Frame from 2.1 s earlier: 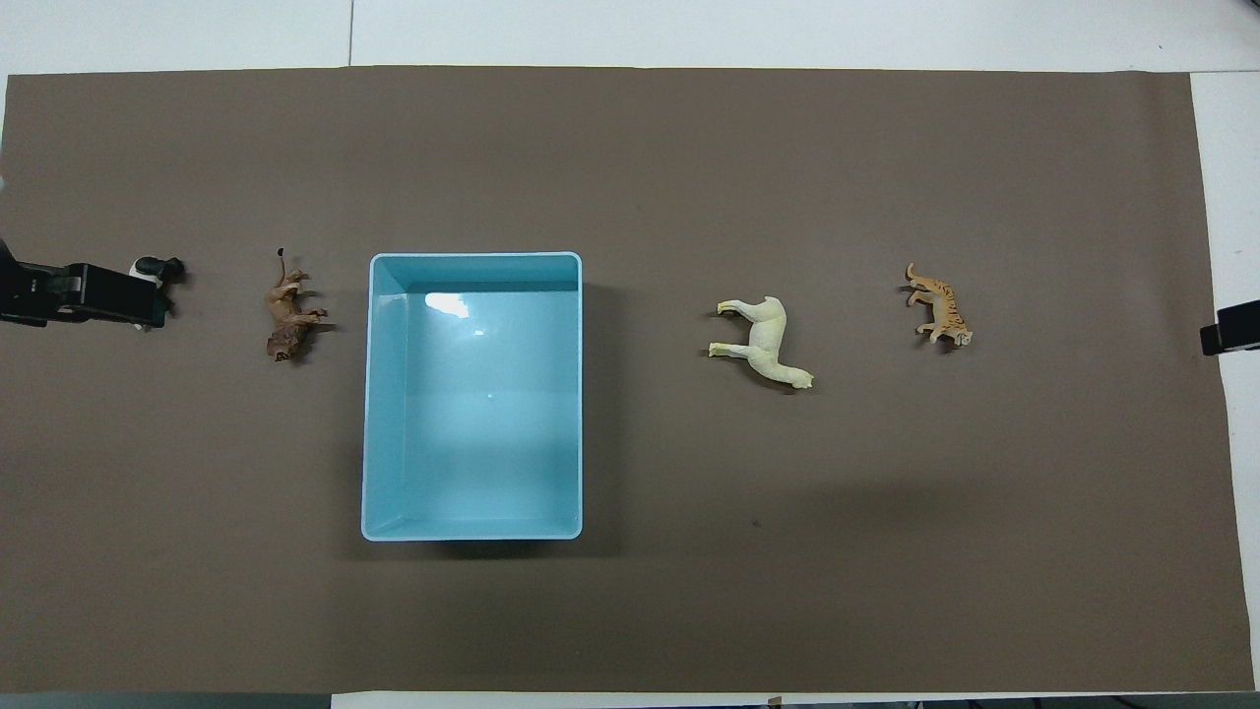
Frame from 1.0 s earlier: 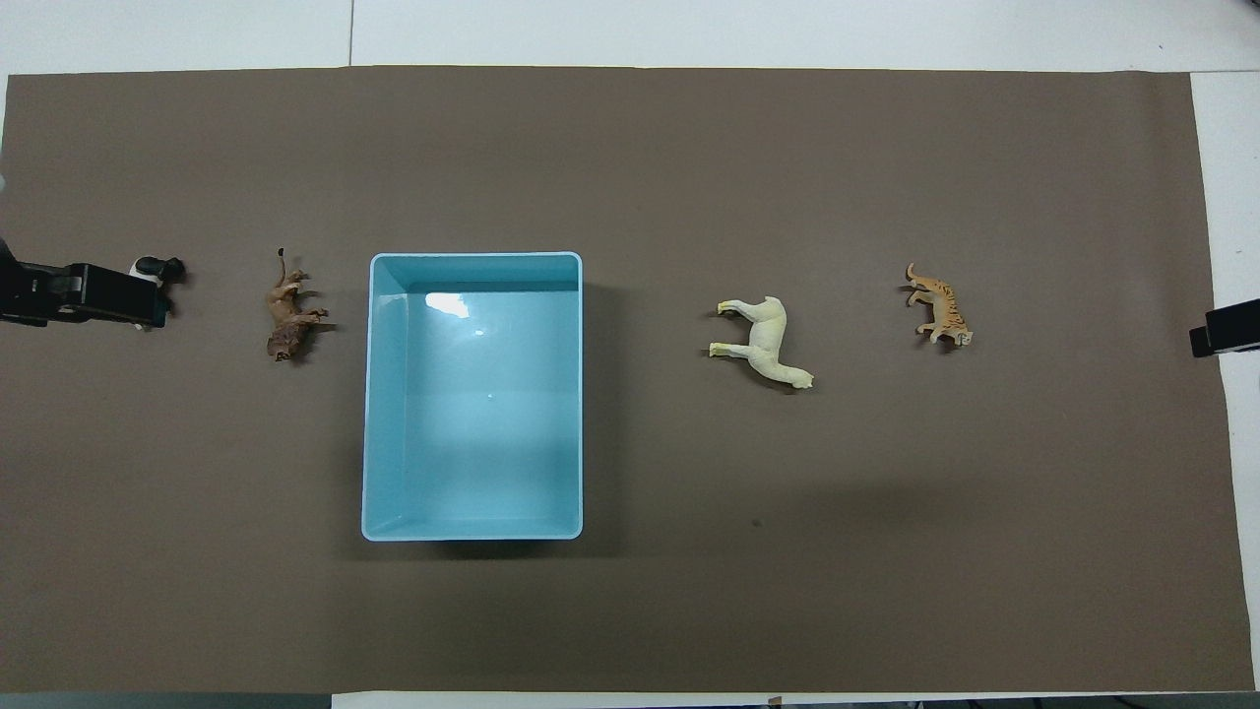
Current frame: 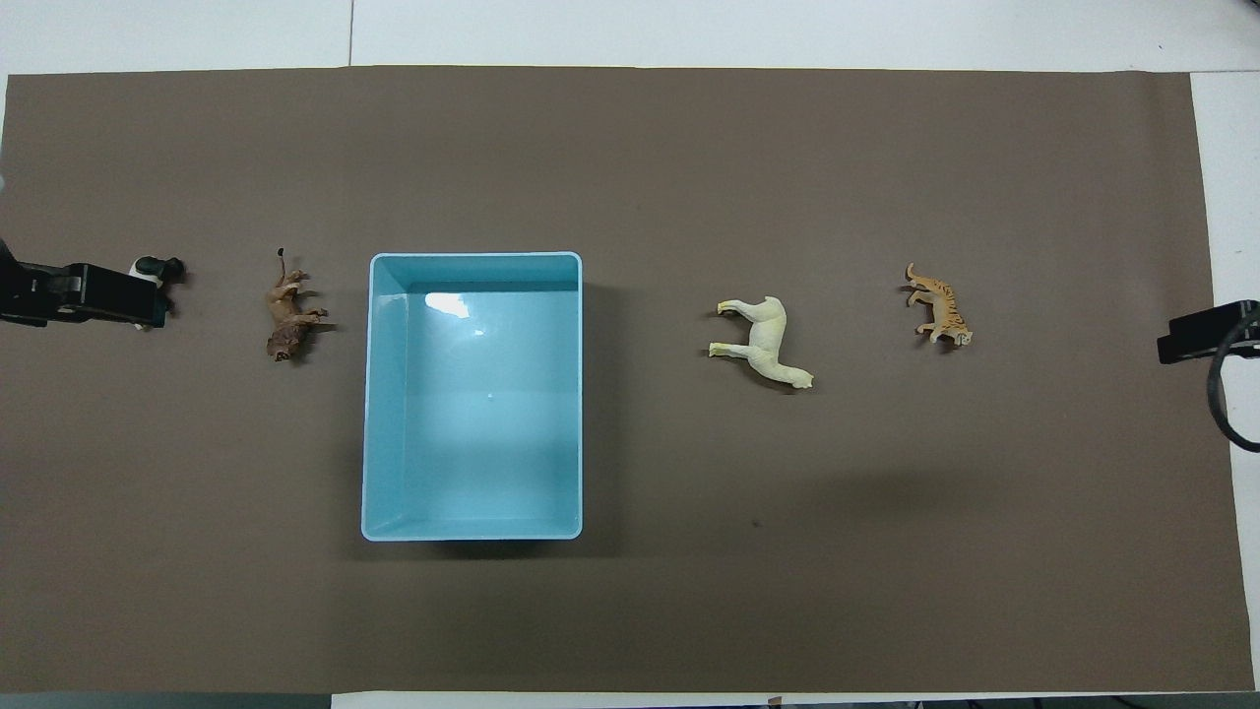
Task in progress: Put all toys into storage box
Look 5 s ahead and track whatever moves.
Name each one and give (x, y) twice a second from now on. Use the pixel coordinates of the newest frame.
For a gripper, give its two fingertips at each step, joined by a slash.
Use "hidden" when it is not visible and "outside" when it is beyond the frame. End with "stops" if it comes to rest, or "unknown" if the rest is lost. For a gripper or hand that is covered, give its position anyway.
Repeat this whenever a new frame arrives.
orange toy tiger: (939, 309) (939, 309) (939, 309) (939, 309) (939, 309) (939, 309) (942, 306) (945, 303) (975, 254) (1021, 221) (1043, 197)
robot's left gripper: (152, 311)/(42, 312) (152, 311)/(42, 312) (152, 311)/(42, 312) (152, 311)/(42, 312) (152, 311)/(42, 312) (152, 311)/(42, 312) (152, 311)/(42, 312) (153, 311)/(43, 312) (153, 309)/(43, 310) (174, 255)/(81, 261) (268, 254)/(195, 262)
robot's right gripper: outside/(1169, 351) (1117, 342)/(1028, 342) (1055, 315)/(974, 316) (1020, 298)/(946, 308) (987, 304)/(922, 326) (983, 308)/(920, 330) (968, 318)/(920, 334) (963, 319)/(925, 332) (987, 279)/(945, 292) (1050, 247)/(1001, 262) (1063, 231)/(1007, 246)

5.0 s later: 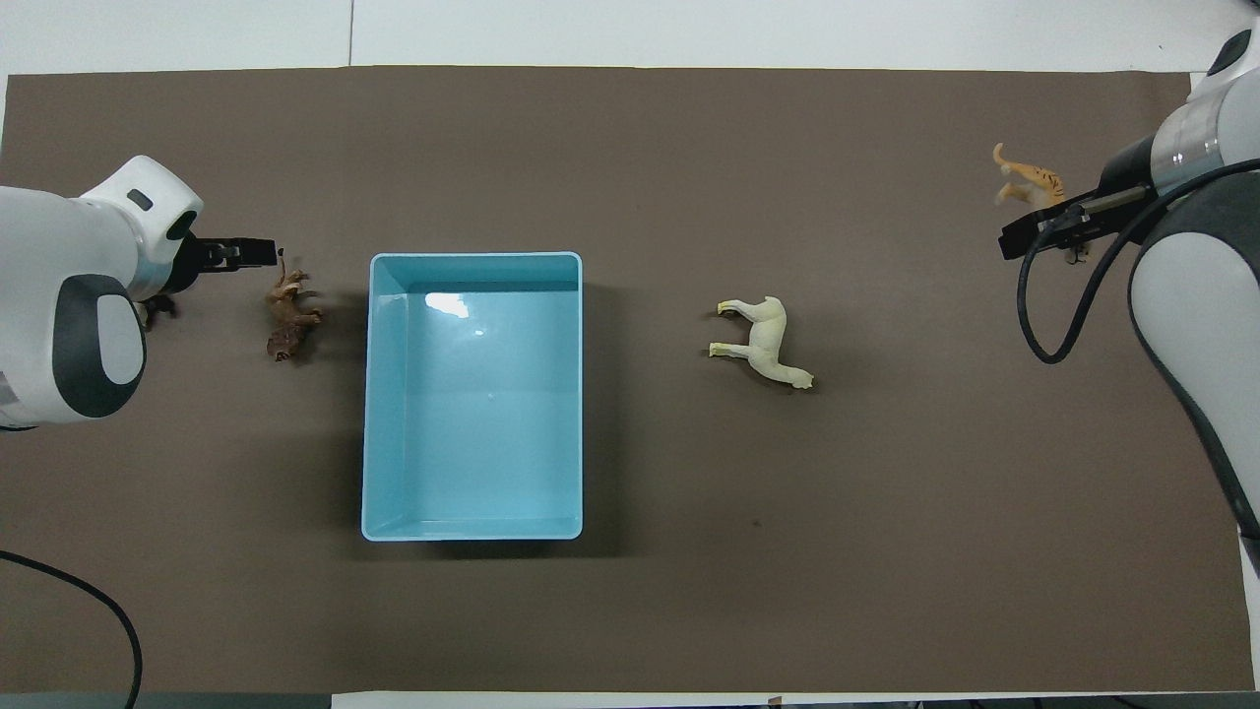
brown toy lion: (289, 315) (289, 315) (293, 315) (304, 286) (401, 321) (438, 342) stops
orange toy tiger: (1039, 197) (1081, 203) (1101, 210) (1097, 212) (1090, 214) (1073, 217) (631, 362) (496, 385) hidden (504, 425) (504, 425)
robot's left gripper: (264, 252)/(190, 258) (303, 290)/(238, 307) (296, 291)/(270, 299) (299, 258)/(271, 267) (432, 332)/(389, 344) (345, 289)/(264, 292) (160, 262)/(80, 244) (161, 260)/(87, 242) (177, 273)/(107, 255) (175, 280)/(126, 267) (161, 265)/(130, 258)
robot's right gripper: (1065, 231)/(1009, 246) (1103, 246)/(1042, 259) (1125, 256)/(1062, 268) (1120, 257)/(1057, 269) (1121, 259)/(1058, 271) (1037, 276)/(973, 281) (674, 402)/(610, 396) (515, 420)/(463, 415) (527, 417)/(446, 404) (733, 314)/(644, 293) (822, 325)/(745, 308)

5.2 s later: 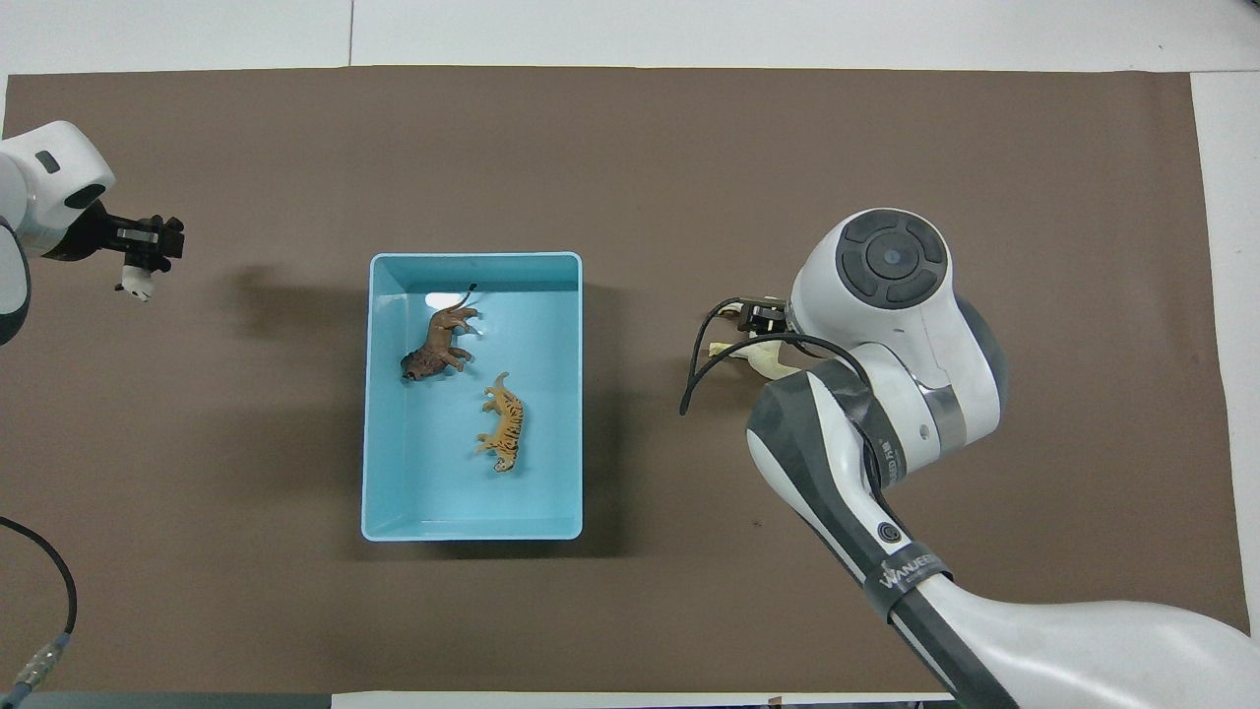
black and white toy panda: (146, 258) (375, 315) (423, 378) (459, 431) stops
cream toy llama: (764, 343) (764, 343) (769, 339) (773, 336) (767, 333) (760, 332) (716, 322) (658, 311) hidden hidden (514, 347)
robot's left gripper: (172, 245)/(139, 241) (389, 303)/(355, 309) (466, 349)/(405, 367) (431, 325)/(349, 353) (336, 306)/(247, 333) (212, 298)/(120, 312) (216, 314)/(114, 324) (228, 302)/(127, 310) (211, 295)/(109, 305) (192, 287)/(88, 297) (196, 289)/(93, 299)
robot's right gripper: (839, 344)/(764, 330) (812, 358)/(741, 350) (801, 352)/(733, 351) (788, 339)/(722, 323) (798, 322)/(737, 297) (774, 323)/(735, 307) (725, 307)/(721, 306) (530, 312)/(527, 311) (493, 365)/(455, 351) (536, 368)/(451, 333) (804, 213)/(708, 202)

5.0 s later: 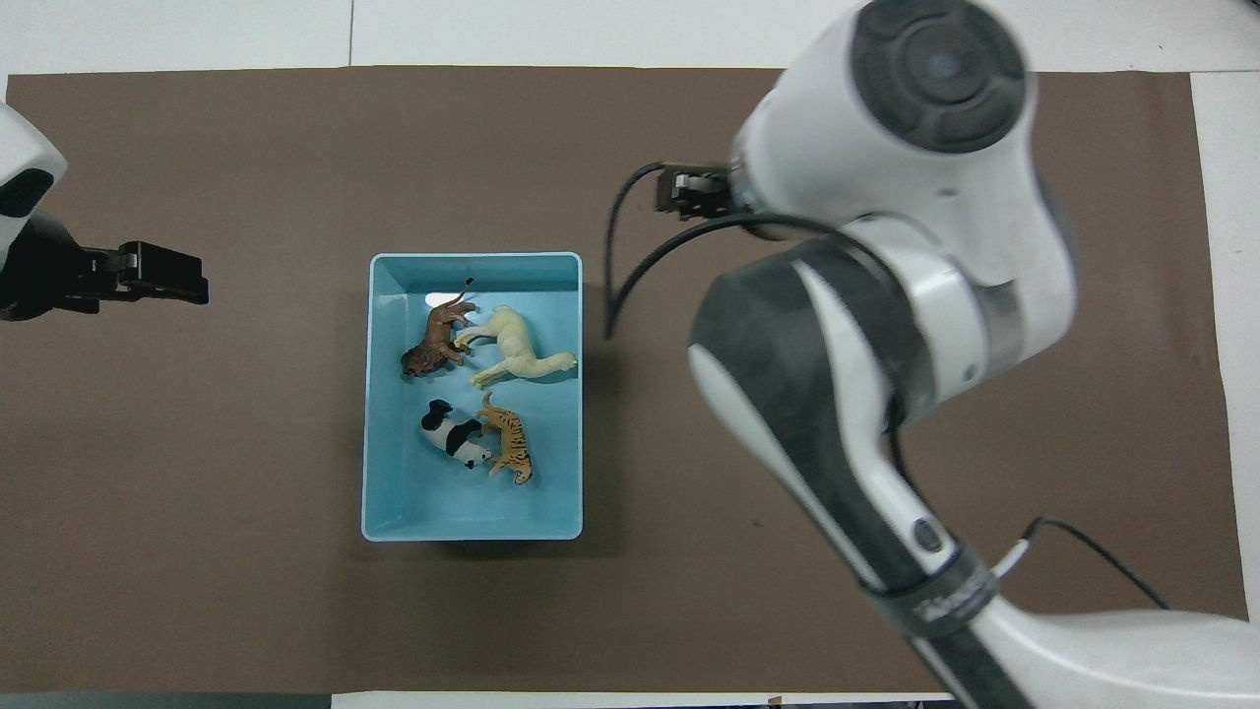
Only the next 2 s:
robot's right gripper: (768, 228)/(673, 213) (1070, 178)/(978, 185) (1225, 245)/(1119, 251) outside/(1197, 331) outside/(1202, 345)

